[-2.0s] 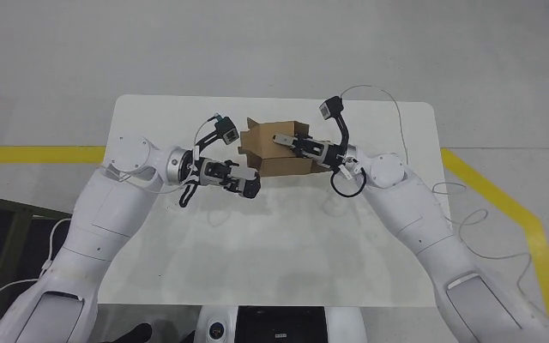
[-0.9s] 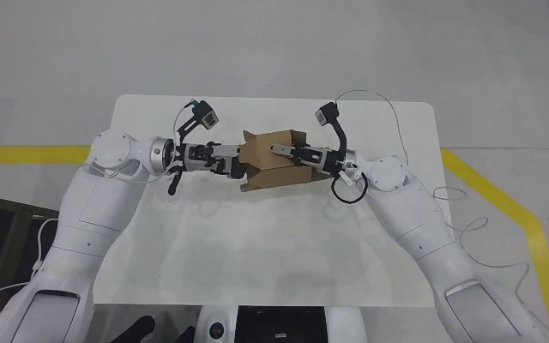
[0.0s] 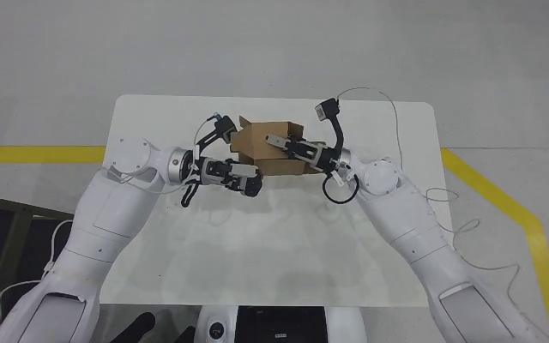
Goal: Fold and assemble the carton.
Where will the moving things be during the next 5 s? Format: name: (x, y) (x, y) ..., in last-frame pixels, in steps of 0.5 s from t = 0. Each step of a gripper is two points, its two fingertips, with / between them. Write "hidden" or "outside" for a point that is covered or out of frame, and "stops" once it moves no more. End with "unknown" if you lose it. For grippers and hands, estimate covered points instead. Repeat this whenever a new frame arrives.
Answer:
brown cardboard carton: (273, 148) (269, 147) (270, 151) (283, 155) (299, 164) (307, 161) (302, 159) (296, 161) stops
robot's left gripper: (260, 186)/(255, 170) (258, 179)/(252, 162) (253, 174)/(245, 157) (247, 171)/(236, 151) (236, 167)/(236, 147) (237, 172)/(252, 159) (251, 178)/(271, 171) (253, 177)/(272, 168) (251, 174)/(267, 165) (254, 174)/(271, 164) (252, 171)/(267, 158)
robot's right gripper: (266, 138)/(266, 138) (261, 143)/(261, 143) (264, 144)/(264, 144) (280, 142)/(280, 142) (296, 156)/(296, 156) (307, 151)/(307, 151) (296, 150)/(296, 150) (289, 157)/(289, 157) (290, 152)/(290, 152) (287, 157)/(287, 157) (285, 163)/(285, 163)

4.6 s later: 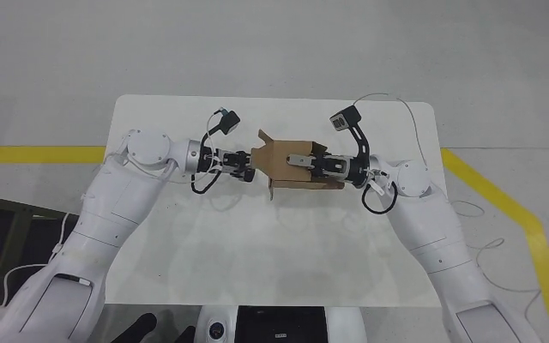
brown cardboard carton: (293, 164) (294, 159) (295, 155) (302, 143) (297, 149) (290, 157) (288, 156) (292, 166) (287, 172) (285, 170) (285, 168)
robot's left gripper: (253, 172)/(270, 162) (252, 170)/(267, 158) (251, 171)/(266, 159) (254, 183)/(271, 175) (252, 175)/(267, 164) (253, 173)/(268, 163) (255, 175)/(271, 166) (245, 165)/(260, 152) (238, 161)/(252, 146) (243, 169)/(258, 156) (249, 174)/(265, 163)
robot's right gripper: (287, 159)/(287, 159) (285, 164)/(285, 164) (290, 152)/(290, 152) (301, 134)/(301, 134) (293, 145)/(292, 145) (283, 156)/(283, 156) (282, 155)/(282, 155) (288, 160)/(288, 160) (275, 184)/(275, 184) (280, 166)/(280, 166) (277, 168)/(277, 168)

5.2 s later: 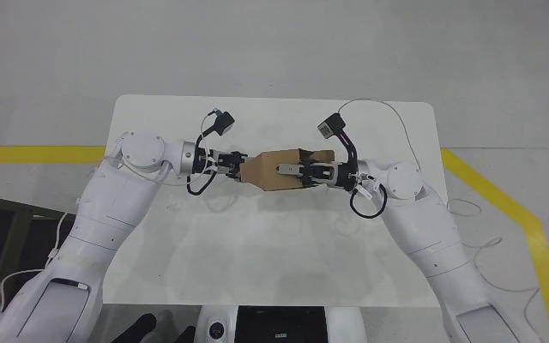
brown cardboard carton: (284, 169) (292, 164) (297, 160) (296, 161) (295, 161) (292, 162) (289, 162) stops
robot's left gripper: (249, 173)/(265, 162) (242, 168)/(255, 154) (238, 167)/(258, 158) (235, 169)/(256, 158) (239, 172)/(259, 160) (243, 173)/(261, 161) (246, 174)/(263, 163) (251, 174)/(266, 162) (252, 175)/(262, 163) (256, 177)/(264, 164) (259, 175)/(267, 163)
robot's right gripper: (277, 169)/(277, 169) (292, 155)/(292, 155) (288, 158)/(289, 158) (288, 159)/(288, 159) (284, 160)/(284, 160) (280, 161)/(280, 161) stops

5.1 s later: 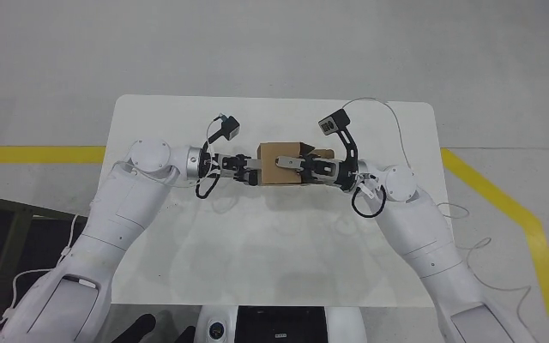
brown cardboard carton: (286, 164) (286, 169) (286, 175) (280, 184) (280, 183) (280, 183) (281, 183) (282, 182) (280, 178) (279, 184) (279, 185)
robot's left gripper: (259, 176)/(267, 163) (259, 175)/(267, 162) (242, 162)/(251, 155) (226, 149)/(242, 171) (220, 140)/(240, 182) (232, 146)/(249, 196) (249, 157)/(260, 208) (258, 154)/(269, 203) (260, 154)/(271, 202) (261, 154)/(271, 202) (263, 158)/(271, 207)
robot's right gripper: (276, 161)/(276, 161) (276, 161)/(276, 161) (276, 168)/(276, 169) (267, 179)/(267, 179) (276, 168)/(277, 179) (297, 169)/(294, 180) (305, 179)/(301, 187) (305, 194)/(302, 205) (299, 183)/(295, 194) (286, 186)/(285, 194) (277, 185)/(277, 194)

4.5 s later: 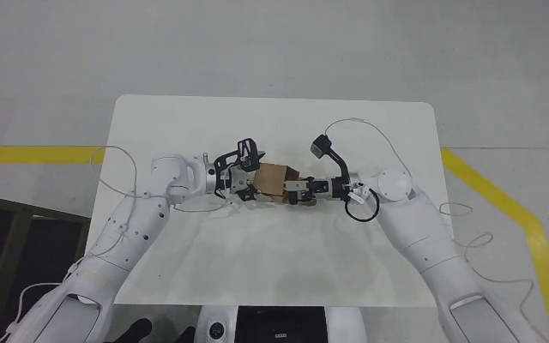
robot's right gripper: (286, 186)/(285, 194) (277, 185)/(277, 194) (300, 175)/(295, 184) (292, 173)/(293, 181) (288, 181)/(289, 191) (284, 180)/(283, 192) (281, 170)/(279, 182) (279, 168)/(276, 181) (300, 170)/(297, 181) (314, 184)/(315, 197) (304, 183)/(302, 198)

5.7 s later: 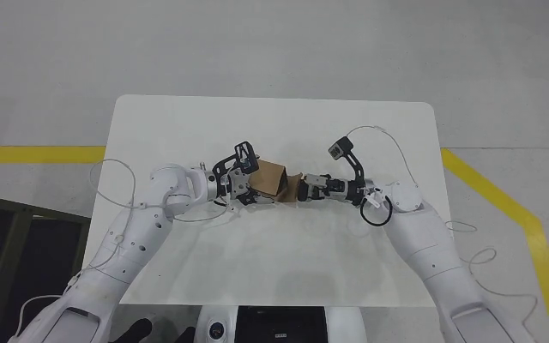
robot's right gripper: (307, 178)/(294, 189) (300, 175)/(293, 188) (289, 179)/(282, 195) (284, 176)/(281, 189) (281, 179)/(281, 185) (283, 181)/(285, 186) (284, 183)/(285, 186) (280, 183)/(282, 185) (280, 179)/(283, 182) (289, 182)/(290, 183) (280, 190)/(280, 190)

